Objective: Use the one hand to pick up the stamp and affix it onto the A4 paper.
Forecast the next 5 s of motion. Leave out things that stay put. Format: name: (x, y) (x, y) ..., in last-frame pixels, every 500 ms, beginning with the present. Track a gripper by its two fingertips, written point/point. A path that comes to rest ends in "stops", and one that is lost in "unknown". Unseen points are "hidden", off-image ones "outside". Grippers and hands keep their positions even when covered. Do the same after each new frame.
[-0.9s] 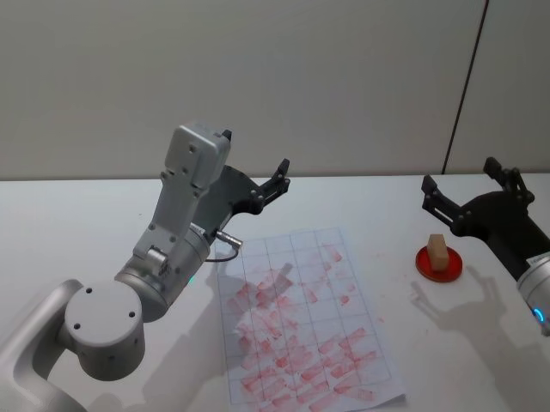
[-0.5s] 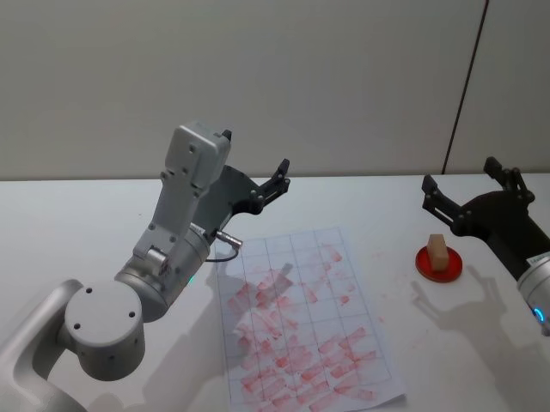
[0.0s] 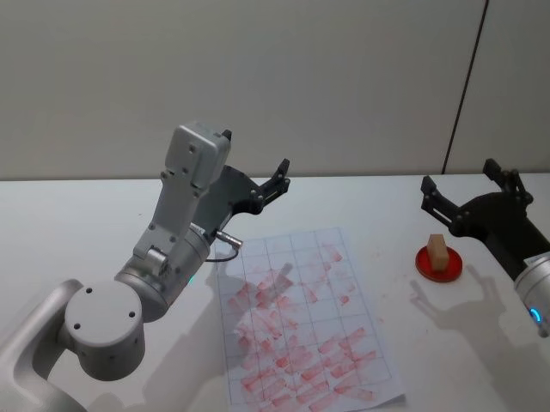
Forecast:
wooden stamp: (437, 251) (437, 251) (437, 251) (437, 251) (437, 251) (437, 251) (441, 251) (447, 249) (452, 254) (449, 256) (444, 254)
robot's right gripper: (425, 186)/(483, 169) (414, 206)/(472, 197) (413, 227)/(471, 224) (415, 240)/(471, 238) (412, 247)/(465, 244) (423, 249)/(452, 247) (435, 250)/(448, 249) (442, 246)/(455, 246) (446, 254)/(458, 254) (441, 258)/(453, 258) (435, 263)/(447, 263)

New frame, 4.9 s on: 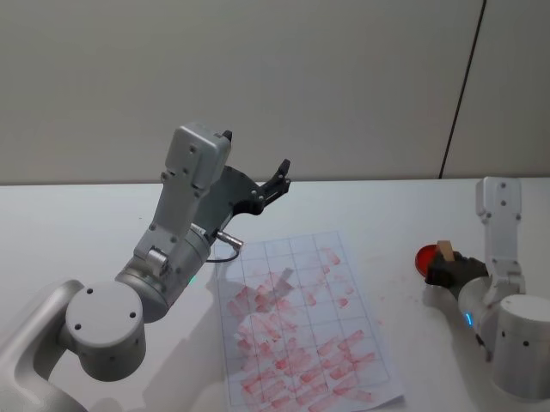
wooden stamp: (446, 257) (436, 241) (411, 221) (369, 234) (343, 257) (336, 265) (334, 263) (340, 255) (373, 231) (396, 237) (419, 244)
round red ink pad: (438, 263) (430, 260) (427, 259) (426, 260) (426, 260) (426, 260) (427, 259) (427, 258) hidden hidden hidden
robot's right gripper: (436, 262)/(448, 262) (429, 253)/(441, 253) (404, 213)/(417, 212) (355, 239)/(367, 237) (332, 269)/(343, 266) (329, 272)/(340, 270) (327, 275)/(338, 272) (327, 263)/(339, 260) (380, 232)/(392, 231) (426, 245)/(439, 245) (431, 249)/(444, 248)

